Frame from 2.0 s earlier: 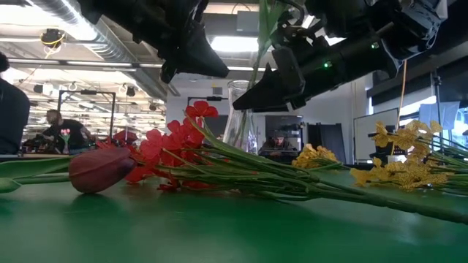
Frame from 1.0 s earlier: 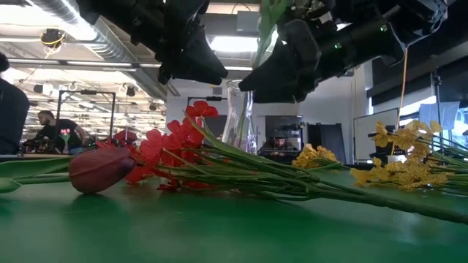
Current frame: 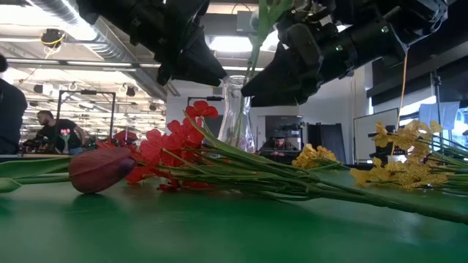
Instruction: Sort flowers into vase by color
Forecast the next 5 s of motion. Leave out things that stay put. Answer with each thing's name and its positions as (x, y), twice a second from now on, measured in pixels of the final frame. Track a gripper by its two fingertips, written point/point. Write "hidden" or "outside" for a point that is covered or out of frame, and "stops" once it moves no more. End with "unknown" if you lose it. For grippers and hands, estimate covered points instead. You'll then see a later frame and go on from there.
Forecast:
yellow flower bunch: (423, 162) (423, 162) (423, 162) (423, 162) (423, 162) (423, 162) (423, 162) (423, 162) (423, 168) (411, 156) (402, 40)
robot's left gripper: (220, 83)/(225, 77) (220, 84)/(225, 78) (217, 87)/(222, 82) (213, 92)/(218, 87) (210, 95)/(215, 91) (198, 98)/(202, 94) (169, 52)/(172, 46) (166, 50)/(170, 44) (165, 50)/(169, 43) (163, 50)/(166, 43) (162, 51)/(165, 45)
robot's right gripper: (245, 93)/(253, 105) (246, 92)/(251, 104) (251, 97)/(250, 105) (272, 107)/(269, 114) (319, 80)/(304, 93) (343, 81)/(328, 91) (414, 89)/(395, 113) outside outside outside outside

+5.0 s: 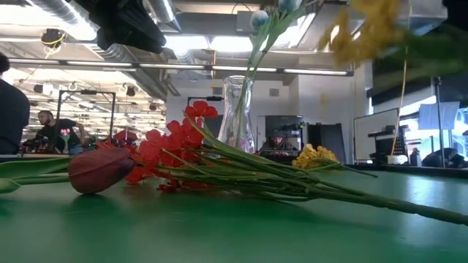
yellow flower bunch: (402, 40) hidden hidden hidden hidden (244, 17) (244, 27) (244, 37) (244, 46) (241, 50) (238, 53)
robot's left gripper: (162, 51)/(165, 45) (162, 51)/(166, 45) (162, 51)/(166, 45) (162, 51)/(166, 45) (162, 51)/(166, 45) (162, 51)/(166, 45) (162, 51)/(166, 45) (163, 51)/(167, 44) (163, 51)/(167, 44) (162, 52)/(166, 45) (130, 85)/(135, 79)
robot's right gripper: outside outside outside outside outside outside/(248, 2) outside outside outside outside outside

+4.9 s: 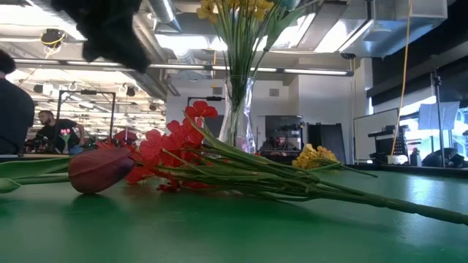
red tulip: hidden hidden hidden hidden hidden hidden (272, 168) (259, 122) (254, 85) (249, 61) (234, 67)
robot's left gripper: (143, 73)/(147, 67) (108, 97)/(112, 92) (84, 122)/(88, 119) (84, 124)/(89, 121) (88, 123)/(93, 119) (88, 123)/(93, 120) (88, 123)/(92, 120) (88, 124)/(92, 121) (111, 113)/(116, 112) (143, 88)/(148, 84) (181, 65)/(185, 61)
robot's right gripper: outside outside (331, 37)/(345, 33) (314, 96)/(316, 99) (300, 144)/(300, 145) (307, 175)/(306, 174) (316, 176)/(316, 176) (319, 136)/(319, 136) (296, 87)/(296, 87) (257, 75)/(257, 75) (245, 94)/(245, 94)

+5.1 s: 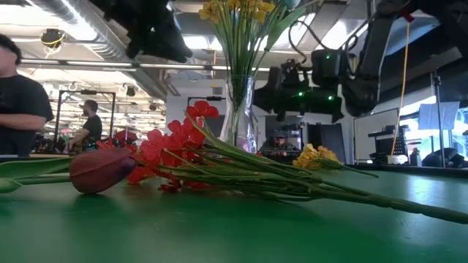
red tulip: (231, 67) (213, 68) (210, 71) (192, 84) (182, 97) (178, 104) (178, 104) (178, 104) (178, 103) (177, 104) (179, 96)
robot's left gripper: (187, 61)/(191, 56) (194, 63)/(199, 58) (194, 63)/(199, 58) (194, 63)/(199, 58) (194, 63)/(198, 58) (183, 85)/(189, 80) (175, 102)/(179, 94) (165, 110)/(176, 95) (162, 102)/(172, 86) (165, 97)/(169, 91) (172, 87)/(172, 87)
robot's right gripper: (243, 97)/(243, 97) (230, 107)/(230, 107) (227, 117)/(227, 117) (226, 125)/(226, 126) (226, 126)/(226, 127) (226, 128)/(226, 128) (226, 128)/(226, 128) (226, 127)/(226, 128) (225, 127)/(226, 128) (225, 127)/(226, 128) (224, 118)/(225, 120)

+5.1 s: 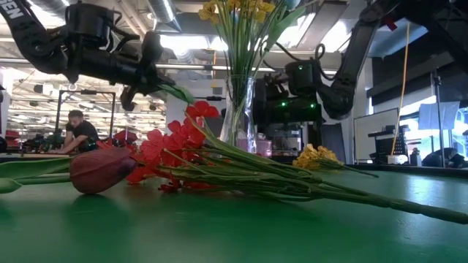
red tulip: (180, 94) (196, 77) (206, 63) (208, 60) (206, 64) (200, 72) (190, 77) (187, 86) (173, 82) (162, 83) (162, 83)
robot's left gripper: (175, 84)/(175, 84) (193, 67)/(193, 67) (208, 39)/(208, 39) (207, 45)/(207, 45) (207, 45)/(207, 45) (200, 56)/(201, 56) (193, 63)/(193, 63) (186, 74)/(192, 73) (171, 60)/(181, 59) (160, 41)/(170, 36) (132, 36)/(137, 23)
robot's right gripper: (224, 114)/(225, 117) (232, 102)/(235, 112) (260, 88)/(263, 96) (281, 94)/(283, 100) (286, 106)/(283, 112) (279, 127)/(277, 131) (273, 122)/(274, 126) stops

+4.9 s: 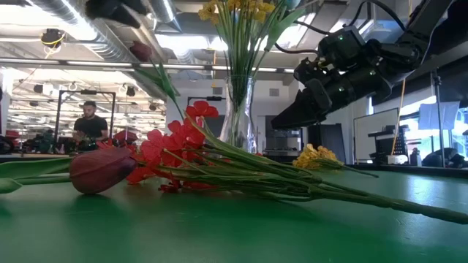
red flower bunch: (102, 155) (102, 155) (102, 155) (102, 155) (115, 105) (130, 42) (128, 21) (121, 9) (139, 6) (176, 7) (198, 7)
robot's left gripper: (141, 27)/(147, 15) (78, 77)/(77, 66) (24, 147)/(27, 148) (35, 177)/(44, 182) (42, 172)/(43, 172) (116, 55)/(117, 55) outside outside outside outside outside

